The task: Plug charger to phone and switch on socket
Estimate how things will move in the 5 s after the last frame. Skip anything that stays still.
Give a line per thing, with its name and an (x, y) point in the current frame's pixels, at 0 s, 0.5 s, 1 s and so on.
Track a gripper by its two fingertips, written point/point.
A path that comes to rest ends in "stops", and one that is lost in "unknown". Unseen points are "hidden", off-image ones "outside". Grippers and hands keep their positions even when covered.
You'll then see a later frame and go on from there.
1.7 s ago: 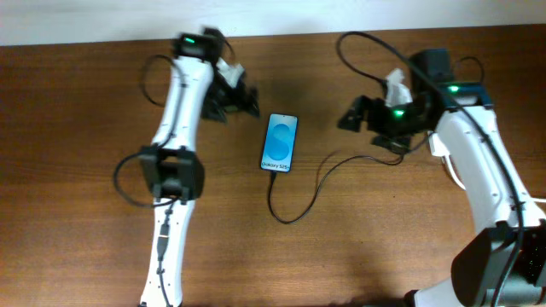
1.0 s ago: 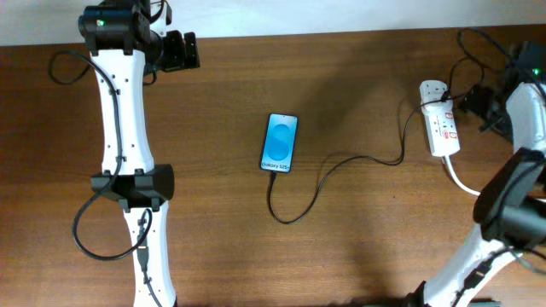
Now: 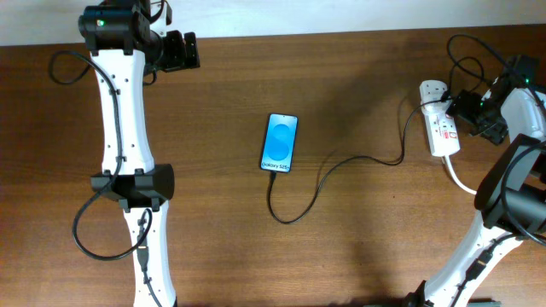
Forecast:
robot's right gripper: (448, 113)/(480, 132) (447, 114)/(478, 133) (441, 117)/(470, 139) (448, 113)/(477, 135) (447, 113)/(476, 135) (447, 112)/(477, 133) (446, 113)/(477, 133) (426, 118)/(457, 138) (435, 154)/(483, 175) (406, 186)/(449, 204) (382, 204)/(428, 193)

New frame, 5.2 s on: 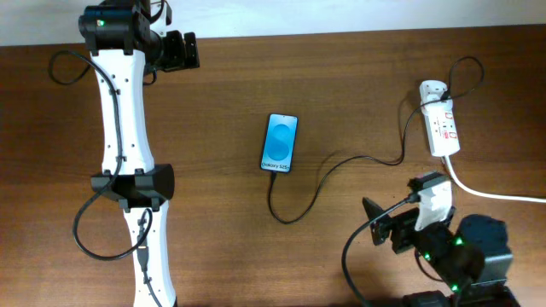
robot's left gripper: (159, 68)/(199, 60) (159, 68)/(199, 60) (159, 68)/(199, 60) (159, 68)/(199, 60) (154, 67)/(196, 59) (125, 138)/(175, 130) (115, 217)/(166, 206) (136, 200)/(181, 194) stops

